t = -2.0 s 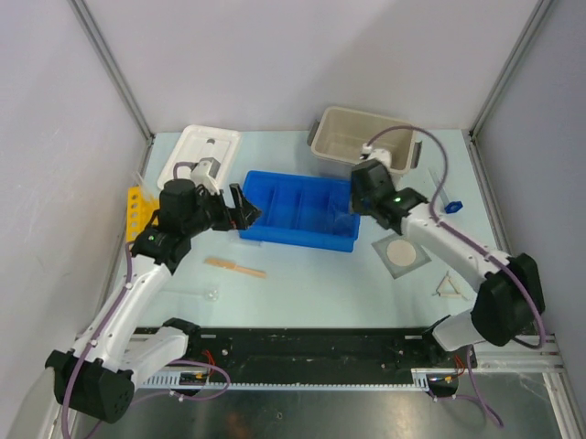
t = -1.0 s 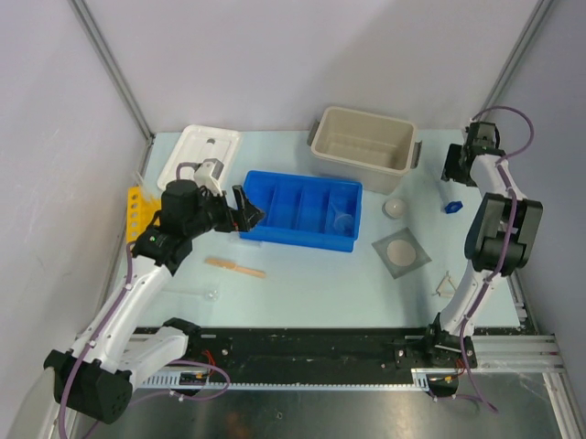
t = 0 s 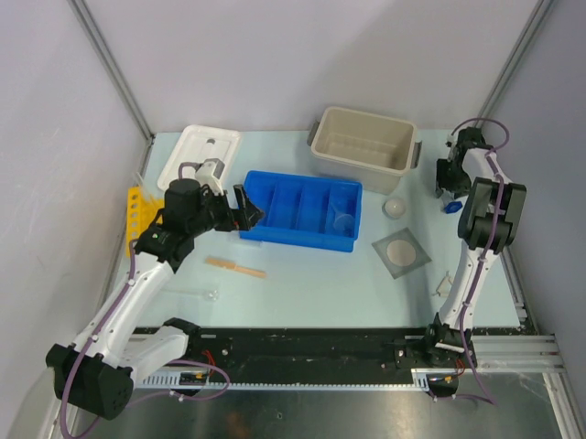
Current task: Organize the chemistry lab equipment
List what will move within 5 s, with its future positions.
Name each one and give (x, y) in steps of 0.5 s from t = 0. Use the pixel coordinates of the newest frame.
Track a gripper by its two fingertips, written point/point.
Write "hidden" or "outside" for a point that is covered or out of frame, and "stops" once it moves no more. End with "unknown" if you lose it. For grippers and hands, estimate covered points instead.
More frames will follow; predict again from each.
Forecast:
glass measuring cylinder with blue base: (443, 190) (442, 190) (441, 190) (424, 178) (322, 180) (313, 189) (308, 199) (307, 210) stops
robot's right gripper: (439, 197)/(454, 198) (439, 198)/(445, 198) (440, 201)/(446, 202) (422, 178)/(429, 178) (319, 178)/(326, 178) (297, 196)/(303, 196) (302, 204)/(308, 204) (307, 212)/(313, 212) (309, 218)/(317, 218) stops

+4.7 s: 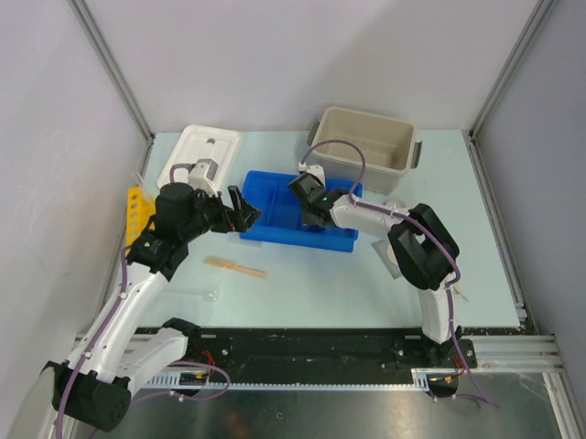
clay pipe triangle: (449, 288) (449, 288) (449, 288) (449, 288) (449, 288) (449, 288) (449, 288) (449, 288) (447, 287) (447, 274) (433, 216)
robot's right gripper: (309, 218)/(316, 217) (310, 221)/(320, 220) (311, 208)/(321, 206) (340, 210)/(352, 211) (423, 233)/(436, 247) (462, 264)/(468, 283) (452, 273)/(461, 292) (443, 271)/(453, 290) (448, 278)/(448, 278) (452, 267)/(452, 267) (438, 208)/(438, 208)

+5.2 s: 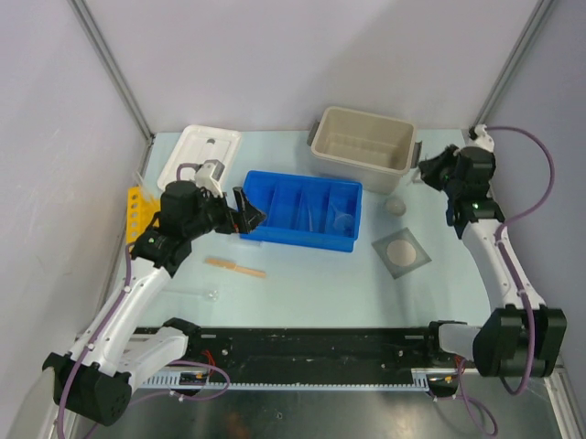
clay pipe triangle: (419, 176) (386, 138) (369, 149) (368, 159) stops
small white evaporating dish: (395, 208) (395, 208) (395, 208) (395, 208) (395, 208) (395, 208) (395, 208) (394, 208) (395, 209) (394, 193) (384, 139)
robot's right gripper: (422, 165)/(422, 165) (387, 118)/(387, 118) (368, 147)/(368, 147) (364, 150)/(374, 152) (381, 121)/(393, 125) (405, 192)/(419, 199) (406, 211)/(414, 219) (398, 211)/(404, 216) (399, 211)/(403, 215) (416, 209)/(416, 209) (405, 146)/(405, 146)

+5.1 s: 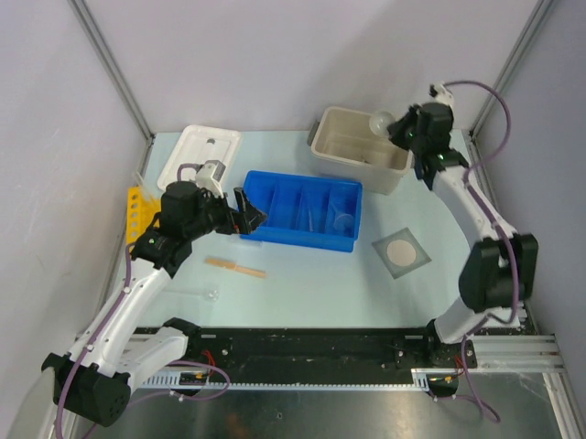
small white evaporating dish: (382, 123) hidden hidden hidden (374, 158) stops
wire gauze square with white centre: (401, 252) (401, 252) (401, 252) (401, 252) (401, 252) (401, 252) (401, 252) (400, 252) (393, 258) (383, 269) (384, 269)
robot's left gripper: (240, 213)/(265, 215) (240, 213)/(265, 215) (240, 213)/(265, 215) (240, 213)/(265, 215) (241, 213)/(266, 216) (240, 213)/(266, 215) (239, 212)/(264, 214) (239, 213)/(265, 215) (239, 213)/(265, 214) (258, 222)/(282, 228) (312, 264)/(332, 274)
robot's right gripper: (392, 127)/(392, 127) (362, 144)/(362, 144) (361, 158)/(361, 158) (359, 157)/(366, 161) (365, 126)/(379, 132) (381, 195)/(398, 201) (403, 237)/(419, 247) (395, 247)/(410, 256) (374, 257)/(389, 264) (380, 254)/(395, 264) (405, 233)/(420, 246)

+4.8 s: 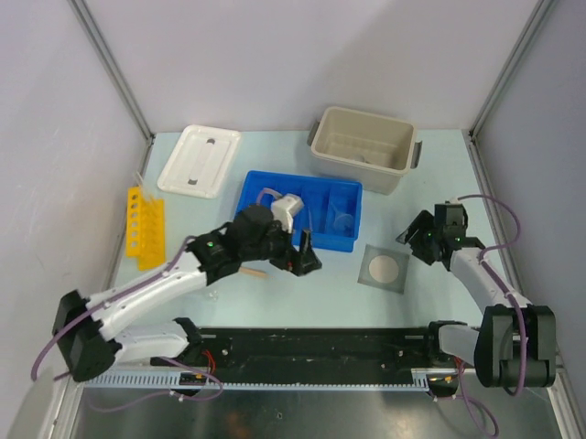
robot's left gripper: (297, 252)/(319, 262) (342, 281)/(348, 284) (362, 284)/(363, 284) stops
robot's right gripper: (398, 238)/(413, 251) (406, 234)/(419, 248) (403, 239)/(416, 253) (398, 236)/(412, 249) (394, 241)/(405, 254) (393, 246)/(403, 260) (387, 240)/(400, 251) (380, 244)/(390, 255) (376, 241)/(387, 251) (376, 243)/(386, 253) (375, 254)/(386, 264)

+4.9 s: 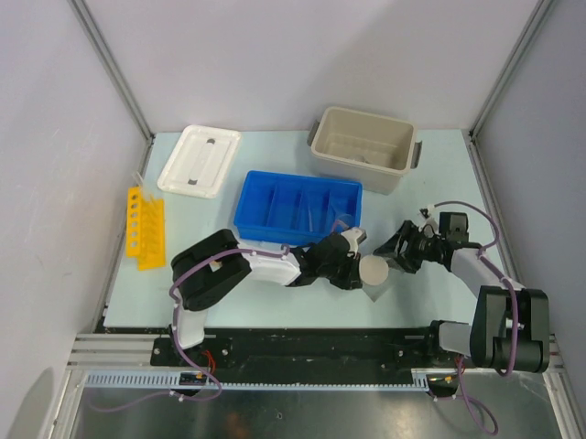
wire gauze square with white centre: (373, 270) (373, 268) (381, 254) (384, 204) (379, 171) (370, 158) (361, 144) (363, 153) (366, 162) stops
robot's left gripper: (360, 283)/(361, 284) (359, 282)/(360, 283) (354, 284)/(361, 287) (327, 250)/(349, 265) (270, 223)/(298, 239) (263, 221)/(292, 237) (260, 220)/(289, 234) (260, 220)/(289, 235) (260, 220)/(289, 234) (241, 217)/(272, 221) (198, 239)/(218, 220)
robot's right gripper: (374, 252)/(384, 262) (382, 261)/(384, 262) (389, 249)/(389, 249) (403, 213)/(403, 213) (380, 136)/(380, 136) (366, 129)/(367, 130) (367, 136)/(367, 138) (371, 135)/(377, 144) (392, 116)/(409, 125) (345, 196)/(363, 195) (269, 258)/(283, 247)

